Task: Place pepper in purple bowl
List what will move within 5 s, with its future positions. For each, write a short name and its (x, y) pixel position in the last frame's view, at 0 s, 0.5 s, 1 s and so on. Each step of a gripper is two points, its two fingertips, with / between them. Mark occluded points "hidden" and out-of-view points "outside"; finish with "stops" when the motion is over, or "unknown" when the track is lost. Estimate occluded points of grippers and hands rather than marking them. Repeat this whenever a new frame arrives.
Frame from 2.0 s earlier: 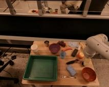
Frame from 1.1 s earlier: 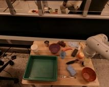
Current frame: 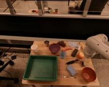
robot's right gripper: (85, 64)/(82, 51) (85, 64)/(82, 51) (84, 61)/(81, 49) (79, 58)/(76, 46) (73, 54)/(70, 43) (73, 53)/(70, 43) (72, 52)/(69, 42) (70, 52)/(68, 42) (69, 52)/(66, 42) (68, 51)/(65, 42) (69, 50)/(66, 42)

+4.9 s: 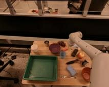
red chili pepper: (67, 49) (67, 49) (67, 49) (67, 49) (67, 49) (67, 49) (67, 49) (67, 49) (67, 49) (67, 49) (67, 47)
robot's right gripper: (68, 50)/(66, 41) (69, 51)/(66, 42) (69, 51)/(66, 43) (69, 51)/(66, 42) (69, 51)/(66, 42) (69, 51)/(67, 43) (69, 52)/(67, 44) (69, 51)/(67, 45) (68, 50)/(67, 46) (68, 50)/(67, 47) (69, 48)/(68, 46)

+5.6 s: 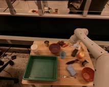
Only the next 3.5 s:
red chili pepper: (67, 45) (60, 45) (55, 46) (53, 47) (53, 47) (54, 48) (54, 49) (54, 49)
robot's right gripper: (69, 45)/(68, 43) (62, 44)/(61, 43) (55, 45)/(54, 44) (54, 46)/(54, 45) (55, 48)/(53, 43) (57, 50)/(52, 41) stops

